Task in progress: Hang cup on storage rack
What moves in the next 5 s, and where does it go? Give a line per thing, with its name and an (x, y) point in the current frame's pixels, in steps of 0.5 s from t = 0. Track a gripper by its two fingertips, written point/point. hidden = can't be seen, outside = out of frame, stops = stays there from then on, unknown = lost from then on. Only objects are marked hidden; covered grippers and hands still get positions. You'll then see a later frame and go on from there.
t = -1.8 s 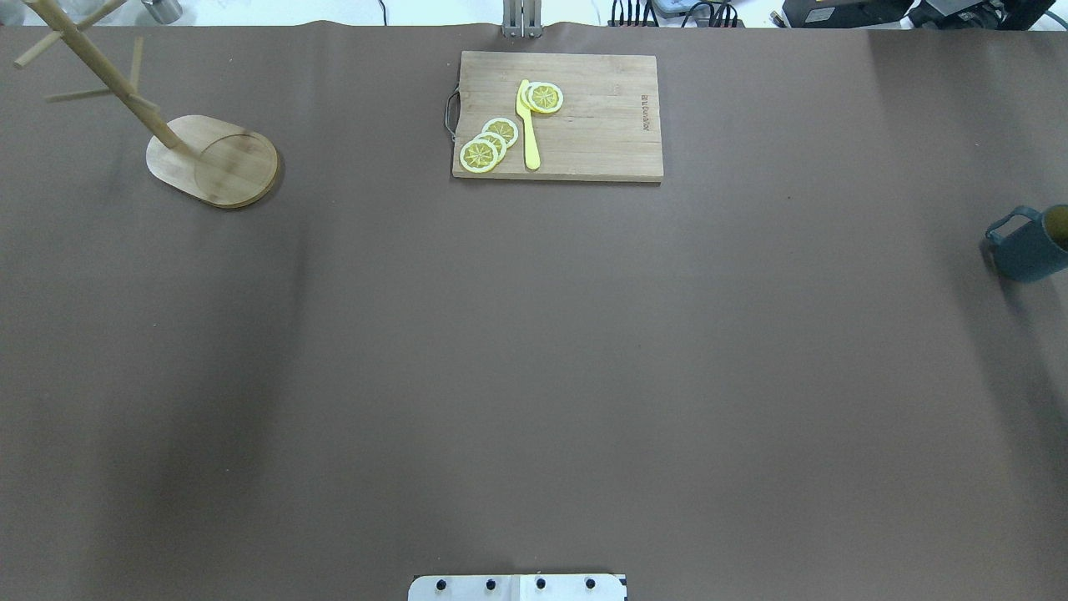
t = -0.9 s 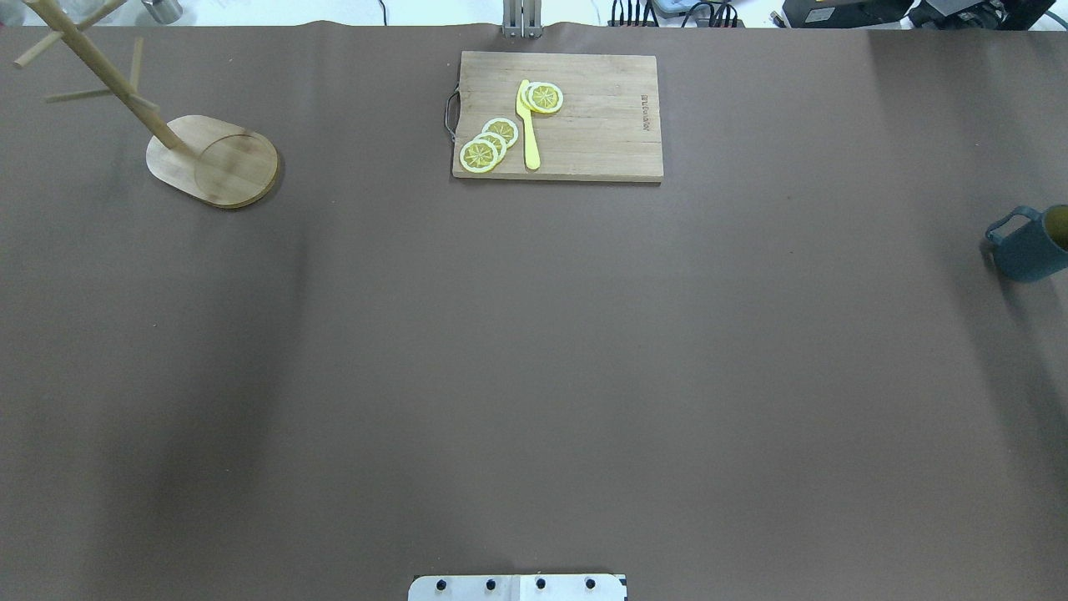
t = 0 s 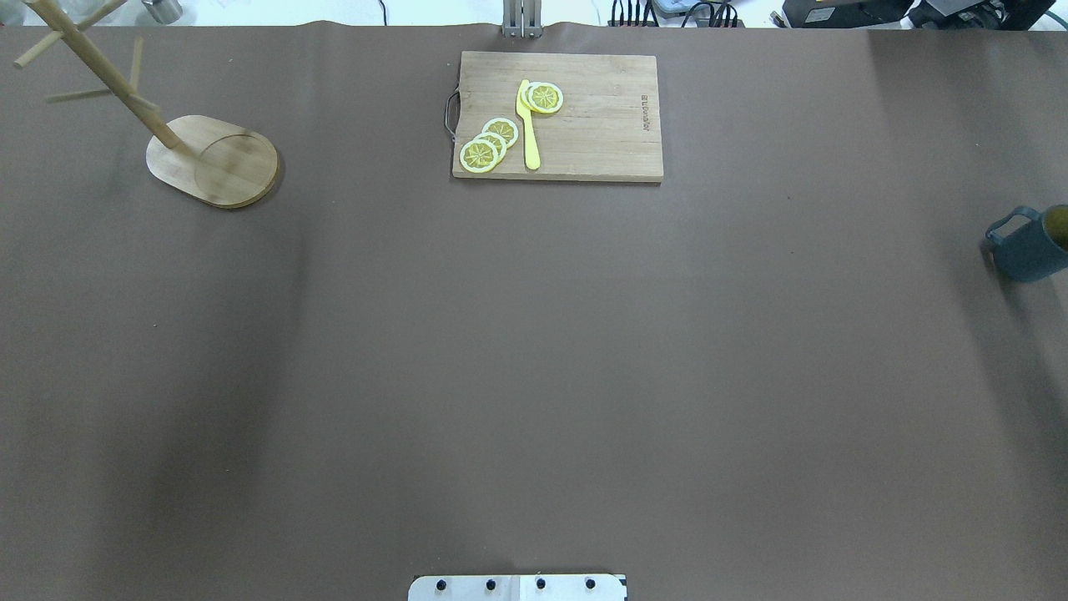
blue mug: (1035, 244) (1035, 244) (1035, 244) (1035, 244) (1016, 205) (985, 140) (948, 79) (727, 163) (514, 245) (499, 272) (497, 277)
robot's right gripper: outside outside outside outside outside outside (986, 88)/(989, 89) (707, 152)/(710, 151) (550, 238)/(553, 237) (535, 262)/(537, 261) (524, 276)/(539, 270)

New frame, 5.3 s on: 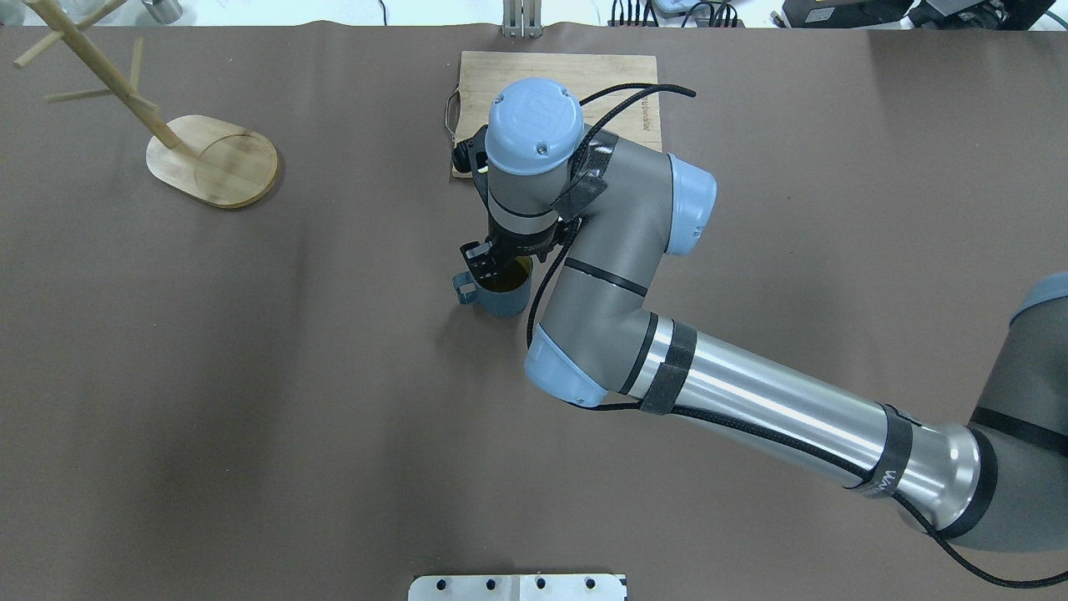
blue mug: (497, 277) (497, 277) (497, 277) (497, 277) (497, 277) (497, 277) (497, 277) (498, 277) (502, 272) (507, 239) (511, 205)
robot's left gripper: outside outside (73, 143)/(101, 181) (288, 171)/(319, 215) (364, 228)/(389, 273) (420, 266)/(445, 313) (455, 268)/(481, 313) (462, 272)/(484, 309) (466, 273)/(478, 292) (472, 265)/(480, 275) (482, 238)/(492, 245)
robot's right gripper: (504, 278)/(542, 262) (515, 220)/(580, 209) (689, 144)/(754, 152) (811, 140)/(876, 152) (828, 150)/(894, 161) stops

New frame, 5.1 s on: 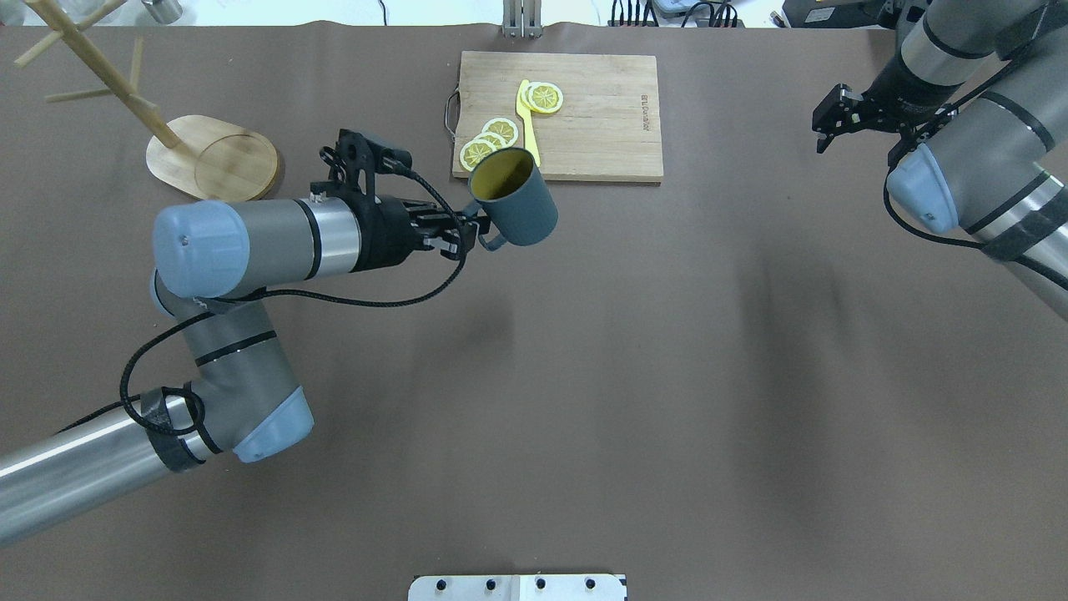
blue mug: (512, 197) (439, 94) (346, 10) (261, 17) (184, 19) (180, 12) (180, 8) (161, 6) (149, 5) (145, 7) (138, 14)
robot's left gripper: (476, 219)/(486, 225) (415, 117)/(425, 114) (332, 34)/(335, 23) (254, 46)/(250, 32) (180, 61)/(169, 46) (183, 40)/(170, 26) (190, 36)/(177, 22) (167, 32)/(153, 19) (160, 32)/(146, 18) (157, 35)/(143, 22) (150, 47)/(136, 34)
robot's right gripper: (823, 152)/(889, 162) (817, 145)/(883, 155) (811, 141)/(878, 152) (803, 136)/(870, 147) (789, 137)/(855, 148) (779, 143)/(846, 155) (777, 145)/(843, 156) (772, 144)/(838, 156) (769, 145)/(835, 156) (765, 148)/(831, 160) (762, 153)/(828, 164)

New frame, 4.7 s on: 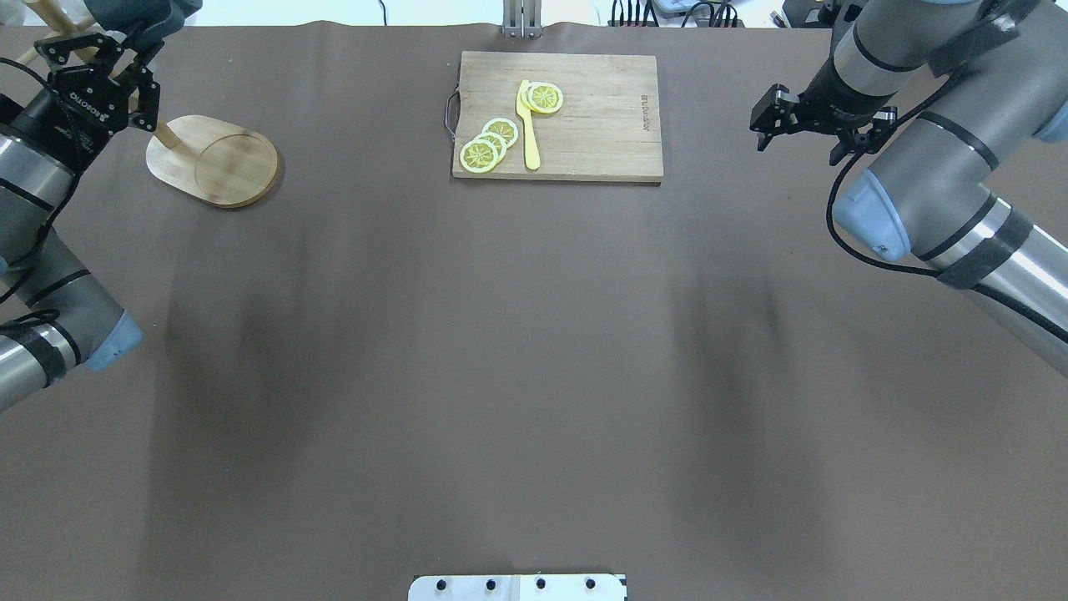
blue mug: (144, 8) (135, 17) (125, 26) stops
robot's left gripper: (157, 38)/(143, 25) (146, 53)/(132, 40) (139, 63)/(125, 50) (136, 70)/(120, 56) (149, 86)/(103, 45) (137, 95)/(67, 38) (88, 108)/(5, 48) (36, 102)/outside outside outside outside
robot's right gripper: (764, 150)/(830, 161) (761, 154)/(826, 165) (759, 156)/(825, 166) (759, 157)/(824, 167) (759, 157)/(825, 168) (764, 160)/(830, 170) (792, 169)/(858, 180) (890, 185)/(960, 190) (1007, 214)/outside outside outside

